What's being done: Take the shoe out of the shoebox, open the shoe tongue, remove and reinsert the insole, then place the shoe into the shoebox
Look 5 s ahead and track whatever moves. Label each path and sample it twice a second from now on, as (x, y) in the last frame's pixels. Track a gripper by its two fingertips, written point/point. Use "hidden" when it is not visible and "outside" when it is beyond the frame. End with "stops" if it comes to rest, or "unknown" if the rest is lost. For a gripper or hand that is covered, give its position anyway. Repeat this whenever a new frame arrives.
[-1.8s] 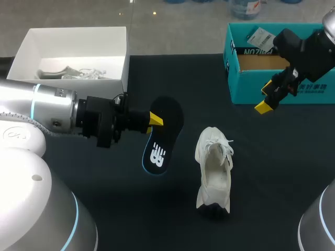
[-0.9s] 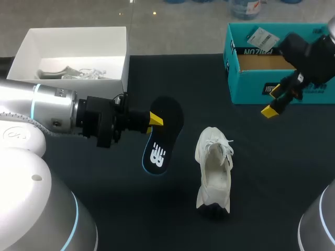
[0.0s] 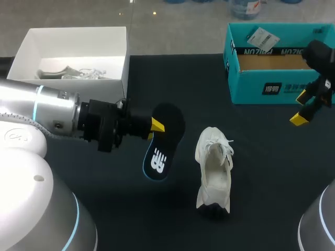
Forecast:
black insole with blue edge: (164, 142) (176, 177) (192, 187) (202, 189) (208, 192) (214, 192) (219, 191) (220, 191) (216, 189) (216, 181) (217, 174)
robot's left gripper: (163, 128)/(163, 130) (175, 167)/(173, 169) (193, 177)/(191, 179) (201, 180)/(199, 182) (206, 181)/(205, 183) (211, 187)/(210, 189) (221, 188)/(220, 190) (215, 178)/(214, 180) (213, 182)/(212, 184) (213, 176)/(212, 177) (214, 168)/(213, 170)

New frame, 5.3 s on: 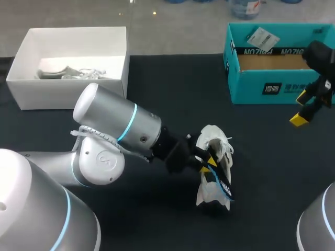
black insole with blue edge: (217, 172) (218, 174) (218, 173) (217, 168) (217, 169) (217, 169) (217, 167) (215, 164) (216, 165) (219, 169) (217, 173)
robot's left gripper: (215, 166)/(213, 169) (218, 163)/(211, 173) (216, 170)/(215, 171) (213, 170)/(212, 171) (215, 166)/(211, 171) (220, 166)/(212, 176) (215, 171)/(214, 172) (212, 170)/(211, 171) (213, 166)/(212, 168) (220, 166)/(219, 167) (216, 172)/(215, 174)

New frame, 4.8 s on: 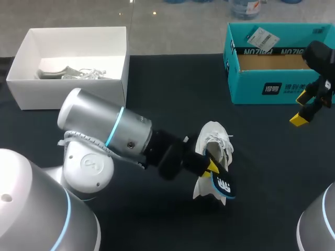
black insole with blue edge: (219, 173) (214, 172) (214, 167) stops
robot's left gripper: (218, 172)/(217, 173) (214, 169)/(211, 172) (216, 166)/(213, 170) (217, 162)/(211, 169) (216, 158)/(210, 164) (215, 162)/(214, 163) (215, 161)/(214, 163) (211, 161)/(210, 163) stops

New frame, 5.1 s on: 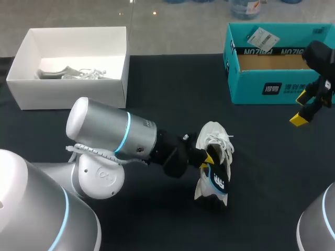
black insole with blue edge: (216, 167) (217, 166) (218, 165) (218, 165) (215, 160) (217, 161) (217, 162) (217, 161) stops
robot's left gripper: (212, 162)/(211, 164) (214, 161)/(213, 162) (216, 158)/(212, 162) (217, 163)/(216, 164) (207, 163)/(207, 164) (214, 163)/(213, 164) (219, 156)/(210, 164) (217, 166)/(216, 167) (213, 162)/(212, 163) (216, 160)/(211, 164) (216, 164)/(215, 165)

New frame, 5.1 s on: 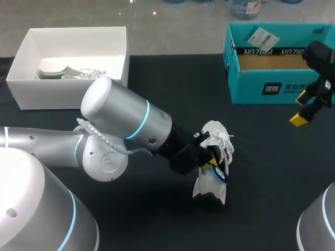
robot's left gripper: (215, 164)/(214, 165) (211, 161)/(210, 162) (212, 160)/(211, 161) (216, 162)/(213, 165) (214, 163)/(213, 164) (213, 164)/(212, 165) (218, 159)/(209, 165) (212, 167)/(211, 167) (211, 166)/(209, 167) (214, 159)/(203, 165) (215, 153)/(190, 161)

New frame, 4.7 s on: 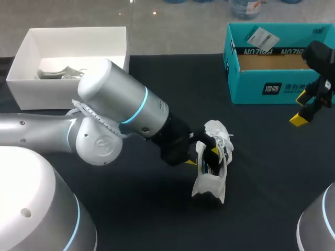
robot's left gripper: (216, 153)/(199, 162) (212, 155)/(185, 161) (213, 153)/(185, 158) (217, 153)/(191, 157) (214, 165)/(209, 165) (208, 161)/(208, 161) (201, 167)/(200, 167) (205, 172)/(204, 172) (209, 168)/(209, 168) (209, 179)/(209, 179) (214, 174)/(214, 174)
robot's right gripper: (294, 124)/(299, 105) (294, 124)/(299, 105) (297, 122)/(302, 103) (315, 123)/(319, 104) stops

